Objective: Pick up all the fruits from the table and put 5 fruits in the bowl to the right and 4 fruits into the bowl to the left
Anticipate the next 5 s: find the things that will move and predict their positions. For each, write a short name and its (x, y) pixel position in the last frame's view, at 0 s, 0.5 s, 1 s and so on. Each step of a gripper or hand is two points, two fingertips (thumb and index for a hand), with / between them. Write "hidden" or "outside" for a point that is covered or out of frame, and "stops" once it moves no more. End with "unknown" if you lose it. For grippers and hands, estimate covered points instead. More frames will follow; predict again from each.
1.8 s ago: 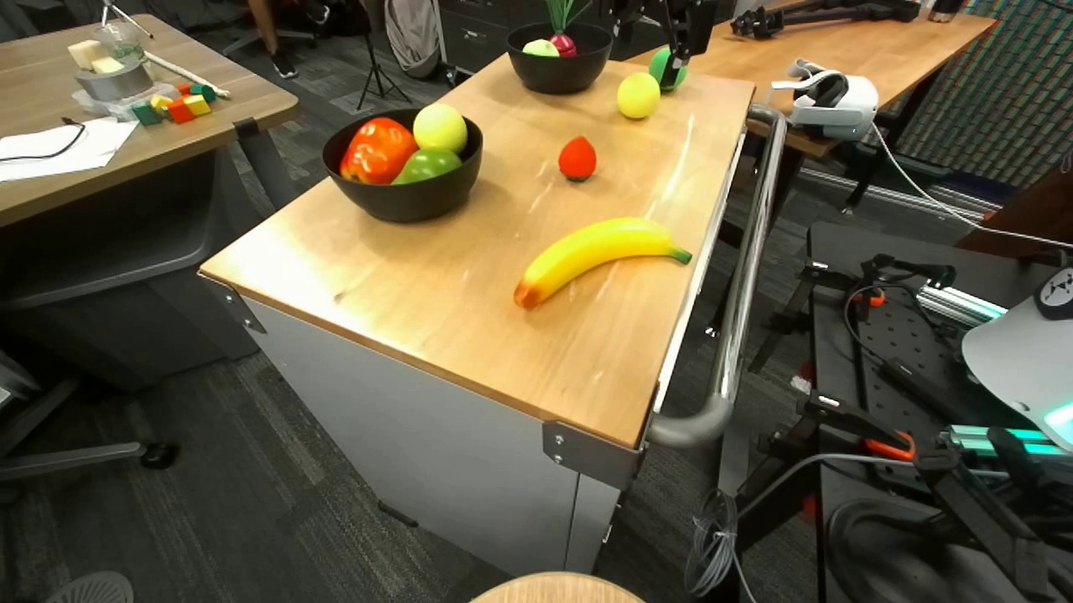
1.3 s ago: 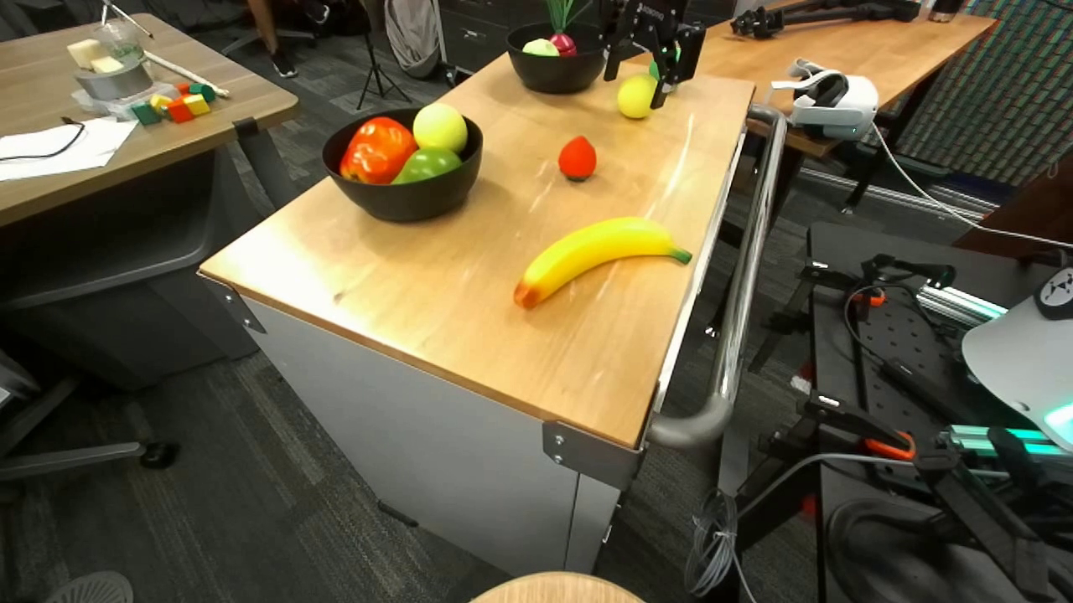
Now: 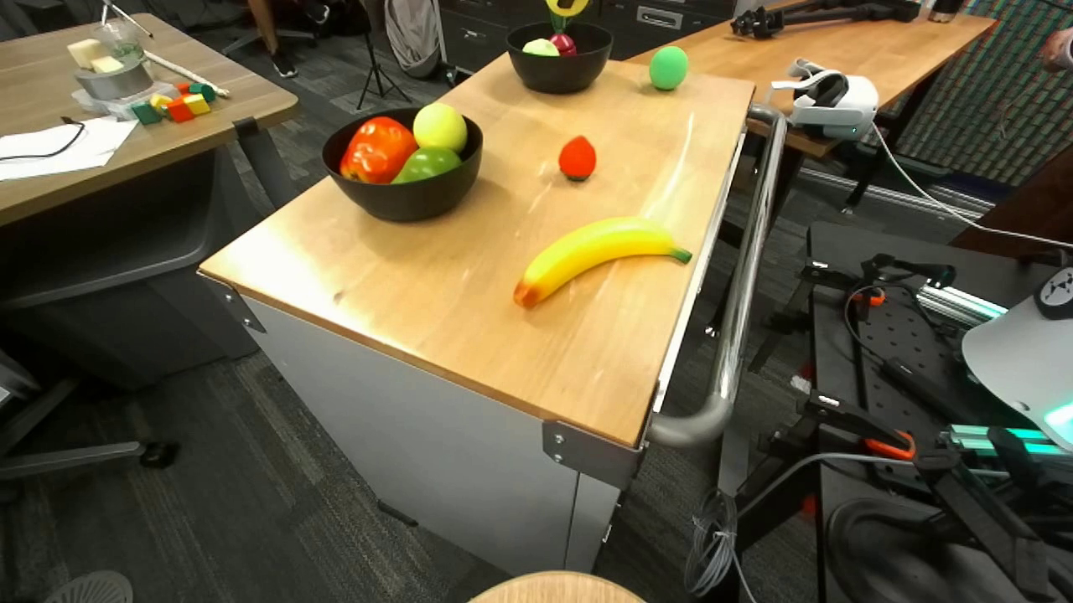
yellow lemon: (567, 0) (575, 18) (578, 55) (578, 55) (578, 55) (578, 55) (578, 55) (578, 55) (578, 55) (578, 55) hidden
round green fruit: (667, 69) (667, 69) (667, 69) (667, 69) (667, 69) (667, 69) (667, 69) (666, 69) (653, 73) (638, 75) (548, 61)
gripper: outside/(562, 9) (555, 16)/(569, 33) outside/(567, 29) outside outside outside/(679, 8) (667, 19)/(687, 53) (672, 58)/(688, 87) (647, 81)/(655, 99) (633, 89)/(648, 104) (537, 76)/(562, 98)

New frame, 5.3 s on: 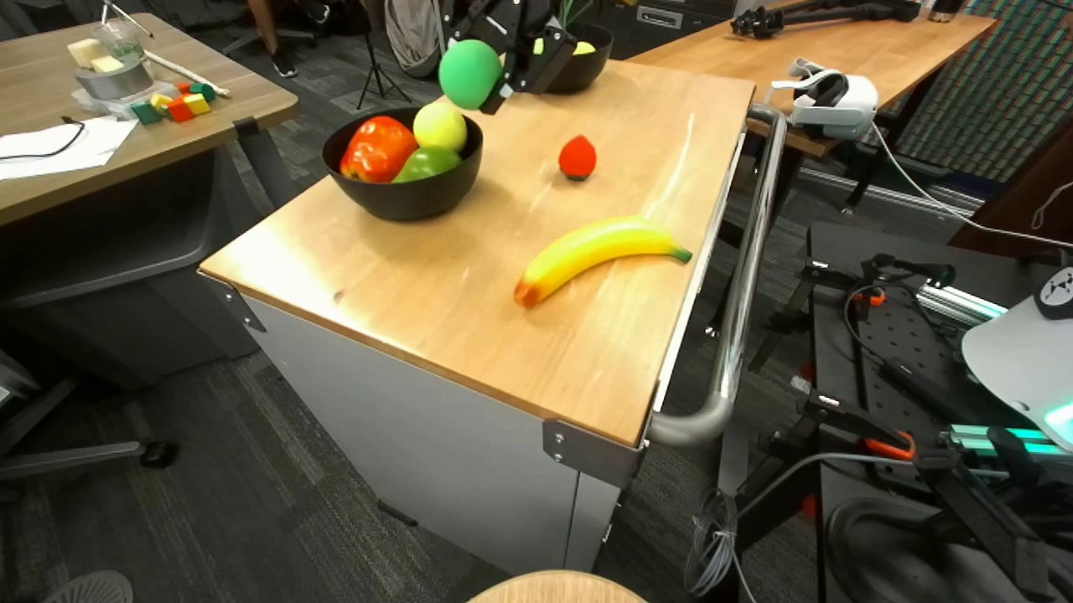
round green fruit: (471, 74) (404, 96) (386, 133) (377, 159) stops
yellow banana: (595, 251) (595, 251) (595, 251) (595, 251) (595, 251) (595, 251) (595, 251) (595, 251) (595, 251) (575, 206) (547, 137)
gripper: (456, 91)/(487, 118) (379, 112)/(419, 140) (367, 87)/(431, 130) outside/(476, 12) outside (532, 49)/(584, 71) (544, 136)/(599, 172) (556, 179)/(626, 221) (571, 213)/(635, 250) (577, 236)/(604, 253) (521, 67)/(549, 86)

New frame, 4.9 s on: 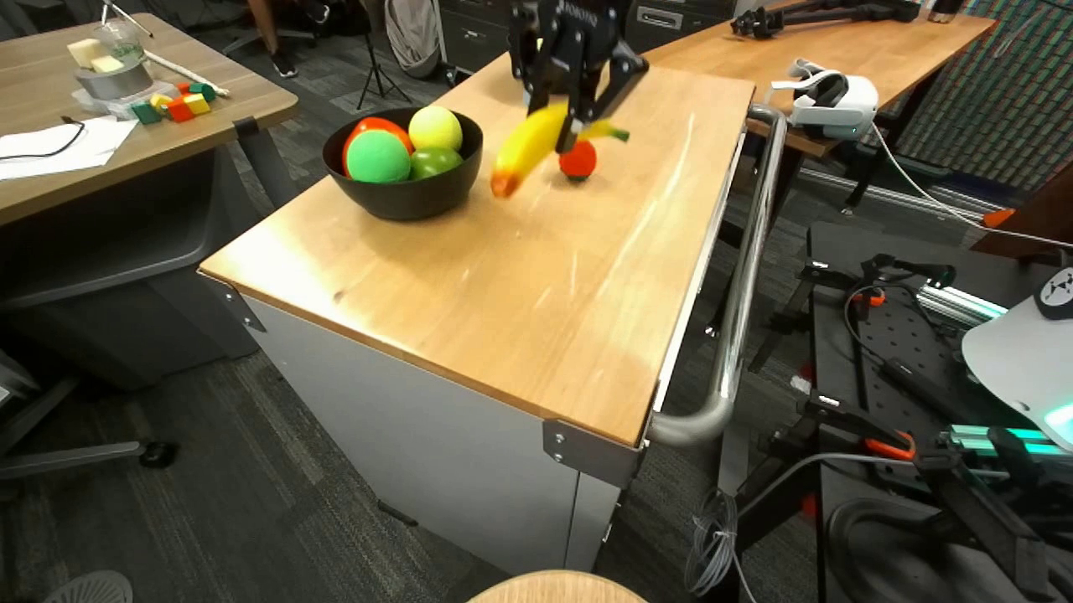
yellow banana: (547, 137) hidden hidden (524, 16) (536, 27) stops
red strawberry: (577, 159) (577, 159) (577, 159) (577, 159) (577, 159) (577, 159) (577, 159) (578, 159) (580, 159) (581, 159) (573, 114)
human hand: outside (1029, 39)/(1013, 62) (1024, 43)/(1009, 67) (1016, 49)/(1004, 74) (1043, 17)/(1019, 37) outside outside outside outside outside outside
gripper: (534, 136)/(562, 153) outside outside (522, 9)/(534, 30) (523, 3)/(546, 35) outside outside/(581, 6) (558, 67)/(625, 89) (562, 130)/(621, 161) (562, 163)/(595, 183) (549, 142)/(579, 161)

